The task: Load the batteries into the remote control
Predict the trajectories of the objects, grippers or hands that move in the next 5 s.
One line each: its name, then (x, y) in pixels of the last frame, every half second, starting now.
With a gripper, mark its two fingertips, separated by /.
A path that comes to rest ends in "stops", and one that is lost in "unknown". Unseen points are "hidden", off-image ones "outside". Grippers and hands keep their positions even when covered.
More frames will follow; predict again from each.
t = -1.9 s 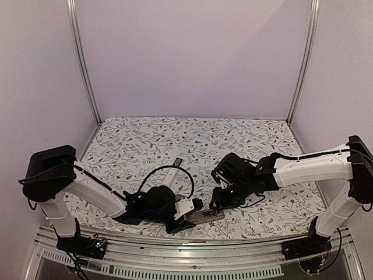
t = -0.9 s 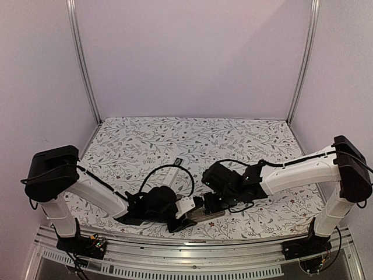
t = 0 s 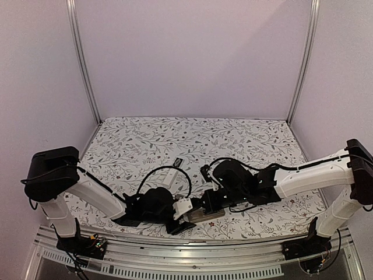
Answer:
robot's left gripper: (190, 211)/(195, 225) (191, 212)/(195, 225) (191, 211)/(195, 225) (193, 212)/(197, 223) (194, 211)/(198, 223) (194, 211)/(197, 223) (194, 211)/(197, 223) (194, 211)/(197, 222) (186, 179)/(194, 201) (146, 148)/(166, 160) (134, 151)/(155, 158)
robot's right gripper: (199, 203)/(199, 203) (200, 207)/(200, 207) (203, 210)/(203, 210) (203, 210)/(203, 210) (204, 210)/(204, 210) (209, 210)/(209, 210) (207, 205)/(207, 205) (211, 210)/(211, 210) (201, 169)/(208, 167) (191, 158)/(203, 148) (173, 204)/(180, 184)

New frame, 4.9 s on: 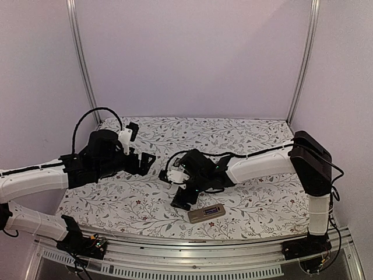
robot's left gripper: (134, 151)/(155, 158) (134, 151)/(155, 160) (133, 151)/(154, 159) (130, 150)/(151, 158) (128, 146)/(149, 154) (128, 147)/(149, 155) (128, 148)/(148, 157) (128, 149)/(148, 158) (128, 151)/(148, 159) (141, 151)/(159, 158) (161, 140)/(179, 147)
robot's right gripper: (173, 204)/(181, 184) (176, 202)/(181, 190) (179, 200)/(181, 194) (176, 188)/(179, 184) (170, 189)/(178, 176) (175, 201)/(180, 190) (176, 200)/(179, 193) (176, 199)/(178, 195) (178, 196)/(180, 192) (175, 145)/(179, 143) (174, 129)/(179, 128)

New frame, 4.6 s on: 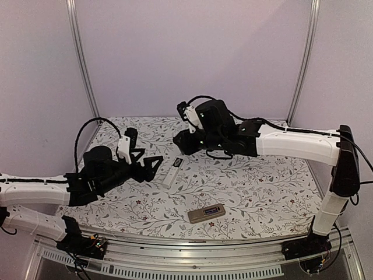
grey battery cover: hidden hidden hidden hidden hidden hidden hidden (180, 138) (181, 154) (182, 165) (181, 165)
robot's left gripper: (145, 151)/(163, 158) (162, 140)/(179, 147) (168, 138)/(185, 144) (174, 135)/(185, 136) (178, 135)/(186, 136) (181, 135)/(186, 136) (184, 136)/(184, 136) (181, 144)/(181, 144) (181, 165)/(181, 165) (181, 171)/(181, 171) (181, 172)/(181, 172)
robot's right gripper: (174, 141)/(179, 139) (174, 129)/(180, 128) (176, 128)/(181, 126) (176, 124)/(181, 123) (177, 125)/(183, 123) (177, 126)/(182, 125) (176, 127)/(182, 126) (200, 121)/(210, 107) (196, 163)/(194, 149) (186, 171)/(185, 161) (182, 169)/(181, 165)

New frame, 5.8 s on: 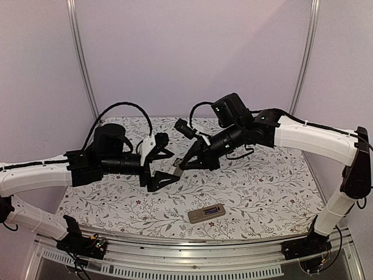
grey battery cover: (179, 170) (205, 179) (217, 195) (220, 200) (216, 203) (215, 205) stops
robot's left gripper: (173, 156)/(179, 179) (180, 195)/(183, 215) (186, 208)/(189, 229) (196, 214)/(199, 230) (197, 214)/(203, 229) (197, 212)/(204, 228) stops
robot's right gripper: (181, 167)/(181, 165) (216, 183)/(218, 183) (221, 191)/(222, 191) (223, 196)/(224, 197) (218, 202)/(219, 202) (215, 202)/(216, 202) stops

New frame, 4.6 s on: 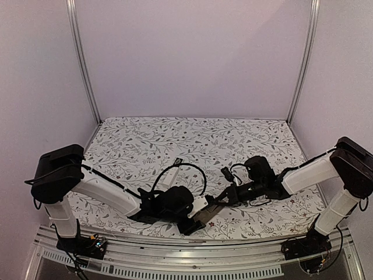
robot's right gripper: (215, 203)/(216, 203) (215, 203)/(216, 203) (213, 202)/(217, 203) (215, 201)/(222, 201) (218, 199)/(225, 198) (221, 198)/(224, 197) (219, 199)/(220, 199) (218, 201)/(220, 201) (216, 193)/(222, 192) (215, 194)/(215, 194) (214, 199)/(216, 199)

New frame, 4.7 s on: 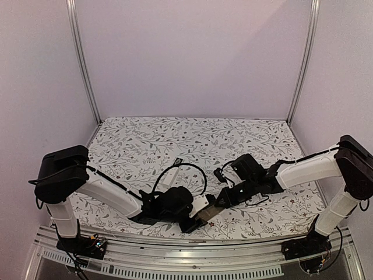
grey remote control: (211, 211) (211, 211) (211, 211) (211, 211) (212, 209) (199, 150) (197, 138) (199, 140) (201, 158) (195, 175) (194, 177)
grey battery cover: (218, 205) hidden hidden hidden hidden (203, 151) (202, 148) (205, 150) hidden hidden hidden
robot's left gripper: (199, 210)/(206, 223) (189, 204)/(199, 226) (147, 168)/(166, 187) (131, 161)/(152, 176) (133, 163)/(154, 179) (152, 151)/(168, 177) (193, 131)/(202, 160) (205, 132)/(210, 145) (202, 151)/(209, 159) (192, 177)/(201, 181) (190, 178)/(199, 180)
robot's right gripper: (216, 204)/(216, 204) (207, 187)/(215, 181) (201, 215)/(195, 193) (206, 225)/(197, 209) (203, 219)/(198, 209) (189, 150)/(189, 136) (191, 132)/(189, 118) (195, 133)/(193, 119) (206, 114)/(219, 102) (230, 123)/(253, 121) (230, 126)/(252, 123)

